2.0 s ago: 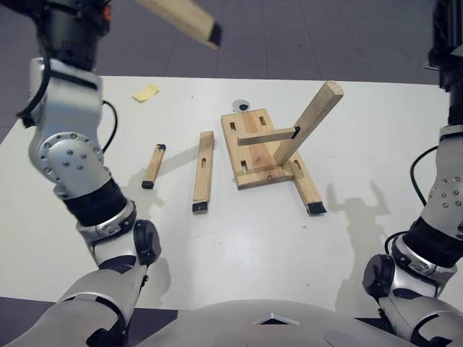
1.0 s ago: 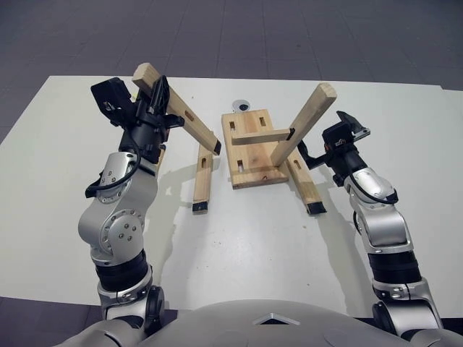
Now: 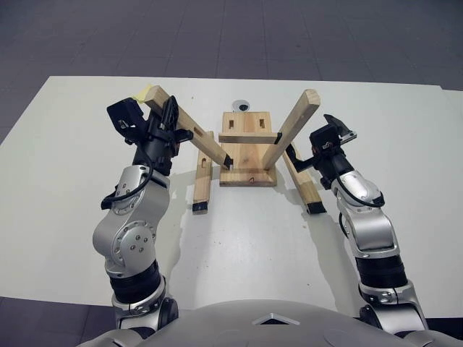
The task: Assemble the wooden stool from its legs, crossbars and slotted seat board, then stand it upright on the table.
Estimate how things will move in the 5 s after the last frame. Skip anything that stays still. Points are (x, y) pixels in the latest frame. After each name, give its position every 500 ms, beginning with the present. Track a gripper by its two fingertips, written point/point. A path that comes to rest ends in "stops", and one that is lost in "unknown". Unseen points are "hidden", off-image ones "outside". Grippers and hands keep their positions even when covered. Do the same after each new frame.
wooden stool leg: (189, 127) (190, 132) (201, 125) (207, 125) (212, 123) (214, 119) (215, 120) (217, 121) (218, 122) stops
left gripper: (156, 100)/(173, 96) (156, 108)/(172, 103) (178, 98)/(195, 95) (186, 96)/(204, 94) (193, 96)/(211, 95) (194, 91)/(211, 90) (195, 91)/(213, 90) (199, 92)/(216, 92) (201, 96)/(219, 95) stops
right gripper: (287, 144)/(323, 114) (287, 145)/(325, 116) (284, 146)/(322, 116) (319, 90)/(376, 72) (313, 2)/(394, 0) (237, 58)/(275, 34) (238, 111)/(260, 95) (242, 113)/(262, 100) (257, 79)/(276, 68) (257, 68)/(276, 59) (248, 73)/(268, 65)

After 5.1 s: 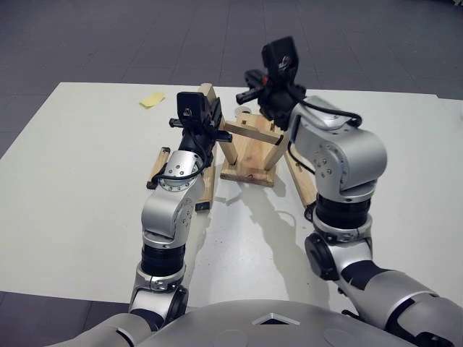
slotted wooden seat board: (253, 150) (253, 150) (250, 151) (257, 152) (260, 152) (267, 155) (269, 154) (272, 150) (275, 150) (279, 151) (284, 148)
wooden stool leg: (218, 124) (217, 125) (215, 127) (223, 126) (226, 125) (234, 126) (237, 126) (239, 124) (246, 128) (253, 132) (263, 130)
wooden stool leg: (292, 134) (290, 134) (288, 135) (297, 136) (300, 137) (307, 142) (309, 143) (316, 140) (325, 139) (333, 138) (341, 132)
short wooden crossbar: (253, 133) (253, 134) (250, 135) (258, 135) (260, 135) (268, 138) (271, 140) (275, 140) (282, 142) (290, 144) (299, 140)
wooden leg with black tip: (302, 179) hidden hidden (304, 180) (304, 180) (305, 179) (308, 178) (311, 176) (320, 175) (329, 175) (342, 172)
left gripper: (202, 98)/(219, 97) (199, 99)/(216, 97) (197, 101)/(214, 100) (207, 101)/(224, 100) (211, 99)/(228, 98) (218, 99)/(236, 100) (223, 105)/(245, 109) (224, 124)/(263, 136) (221, 94)/(271, 107) (219, 64)/(278, 77) (219, 51)/(286, 57)
right gripper: (246, 74)/(266, 67) (226, 124)/(246, 114) (223, 125)/(242, 116) (234, 120)/(246, 114) (249, 103)/(265, 95) (254, 121)/(269, 114) (294, 102)/(309, 95) (456, 30)/(462, 29) (429, 48)/(459, 46) (402, 66)/(455, 63) (384, 78)/(443, 75)

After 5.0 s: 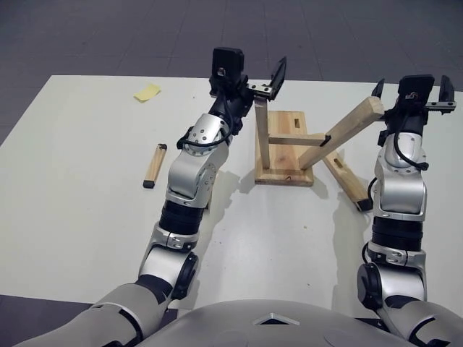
slotted wooden seat board: (284, 148) (279, 150) (279, 150) (280, 150) (279, 149) (280, 149) (281, 147) (283, 140) (285, 132) stops
wooden stool leg: (263, 130) (251, 124) (250, 124) (252, 124) (250, 123) (252, 123) (256, 117) (258, 100) (253, 80) stops
wooden stool leg: (341, 132) (328, 138) (328, 138) (330, 138) (328, 138) (330, 138) (330, 137) (317, 131) (285, 116) stops
short wooden crossbar: (299, 140) (285, 140) (285, 140) (287, 140) (285, 140) (287, 139) (289, 136) (284, 124) (268, 105) stops
wooden leg with black tip: (342, 172) (341, 172) (341, 172) (343, 172) (341, 172) (342, 172) (343, 173) (347, 175) (353, 178) stops
left gripper: (219, 51)/(286, 57) (230, 36)/(304, 43) (195, 0)/(279, 0) (145, 77)/(201, 75) (166, 85)/(216, 87) (170, 90)/(218, 97) (199, 87)/(245, 103) (182, 76)/(232, 91) (127, 70)/(186, 66) (114, 85)/(166, 69) (120, 90)/(171, 74)
right gripper: (384, 78)/(443, 75) (379, 82)/(438, 79) (367, 90)/(422, 85) (358, 120)/(405, 88) (396, 87)/(451, 67) (352, 121)/(410, 108) (343, 124)/(406, 112) (333, 119)/(390, 108) (311, 92)/(361, 79) (269, 111)/(305, 93) (268, 109)/(296, 99)

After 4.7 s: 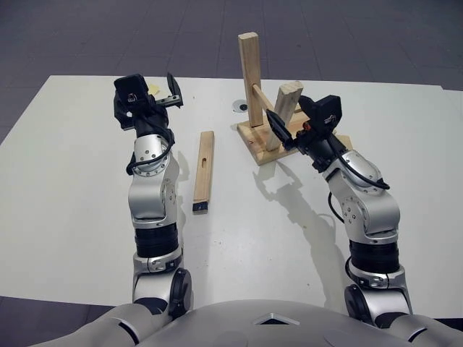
slotted wooden seat board: (284, 132) (282, 132) (270, 143) (262, 152) (264, 153) (277, 162) (276, 162) (275, 162) (273, 160) (266, 158) (263, 157)
wooden stool leg: (252, 79) (249, 81) (234, 103) (224, 122) (231, 127) (268, 154) (272, 156) (274, 157) (282, 156) (300, 152) (317, 146)
wooden stool leg: (284, 116) (284, 117) (290, 132) (298, 144) (308, 142) (346, 140) (347, 140) (347, 140) (343, 131) (331, 111) (322, 100)
short wooden crossbar: (267, 104) (265, 106) (260, 125) (258, 141) (266, 144) (304, 155) (306, 156) (307, 156) (309, 150) (313, 137) (314, 127)
left gripper: (117, 88)/(169, 72) (122, 91)/(172, 76) (132, 87)/(183, 77) (149, 83)/(196, 81) (187, 85)/(224, 100) (229, 84)/(269, 111) (159, 74)/(210, 79) (120, 68)/(176, 60) (136, 70)/(190, 67) (166, 87)/(214, 93) (183, 99)/(222, 116)
right gripper: (266, 109)/(299, 97) (270, 108)/(294, 101) (278, 132)/(294, 117) (304, 132)/(317, 114) (397, 43)/(437, 36) (367, 93)/(402, 82) (296, 138)/(327, 115) (256, 160)/(283, 136) (270, 155)/(291, 140) (291, 153)/(310, 139) (317, 117)/(338, 99)

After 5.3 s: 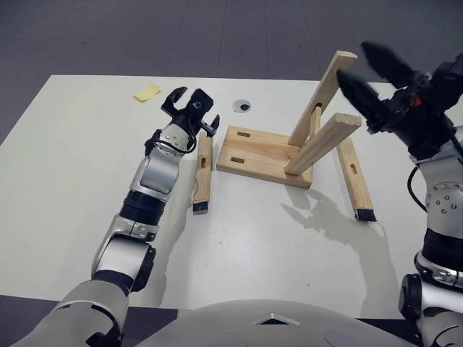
slotted wooden seat board: (265, 156) (263, 156) (262, 156) (262, 156) (264, 156) (264, 156) (271, 158) (278, 160) (280, 158) (278, 157) (279, 164)
wooden stool leg: (323, 144) (320, 143) (320, 144) (320, 144) (322, 143) (322, 143) (336, 140) (351, 137) (351, 141) (347, 143) (352, 142)
wooden stool leg: (323, 98) (320, 97) (319, 97) (320, 97) (322, 98) (322, 98) (323, 95) (323, 93) (330, 95) (332, 97) (326, 98)
short wooden crossbar: (315, 124) (313, 124) (312, 124) (312, 124) (314, 124) (314, 124) (322, 124) (330, 123) (331, 126) stops
left gripper: (186, 87)/(218, 115) (208, 78)/(218, 119) (214, 101)/(224, 141) (200, 108)/(218, 140) (106, 52)/(164, 51) (113, 74)/(169, 71) (116, 80)/(173, 76) (120, 85)/(176, 81) (128, 82)/(184, 79) (128, 82)/(183, 79) (124, 83)/(179, 78)
right gripper: (337, 71)/(362, 43) (414, 12)/(443, 15) (325, 43)/(359, 30) (249, 85)/(284, 61) (224, 173)/(248, 155) (224, 177)/(247, 158) (231, 183)/(251, 159) (239, 188)/(256, 160) (224, 192)/(243, 168) (225, 189)/(244, 165) (251, 201)/(252, 176)

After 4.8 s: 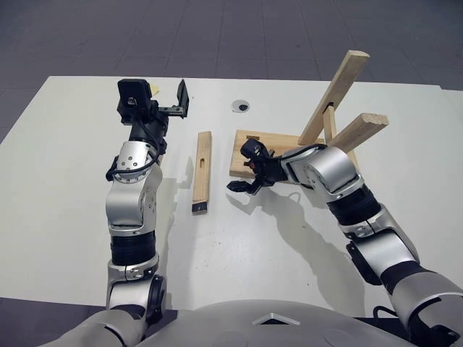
slotted wooden seat board: (277, 157) (283, 174) (284, 173) (284, 170) (284, 170) (261, 158) (255, 155) stops
wooden stool leg: (345, 145) (361, 139) (364, 135) (363, 133) (363, 133) (272, 89) (249, 78) (249, 78) (247, 79) (243, 80) (241, 81)
wooden stool leg: (333, 98) (314, 99) (312, 96) (314, 94) (314, 94) (310, 93) (309, 93) (309, 93) (308, 91) (305, 89) (303, 88)
short wooden crossbar: (330, 128) (333, 129) (333, 125) (333, 122) (333, 122) (288, 98) (277, 93) (277, 93) (276, 92) (273, 92) (271, 93)
left gripper: (128, 82)/(183, 79) (118, 84)/(174, 78) (90, 87)/(145, 74) (62, 91)/(115, 71) (39, 99)/(88, 73) (56, 98)/(105, 77) (81, 90)/(131, 74) (94, 95)/(145, 81) (101, 107)/(151, 94) (100, 118)/(153, 108) (110, 135)/(161, 133)
right gripper: (226, 187)/(244, 163) (287, 224)/(265, 195) (357, 100)/(369, 94) (403, 29)/(447, 38) (410, 96)/(457, 100) (406, 63)/(462, 70) (292, 146)/(335, 132) (264, 170)/(301, 150) (267, 170)/(302, 150) (282, 142)/(321, 128) (295, 111)/(337, 106)

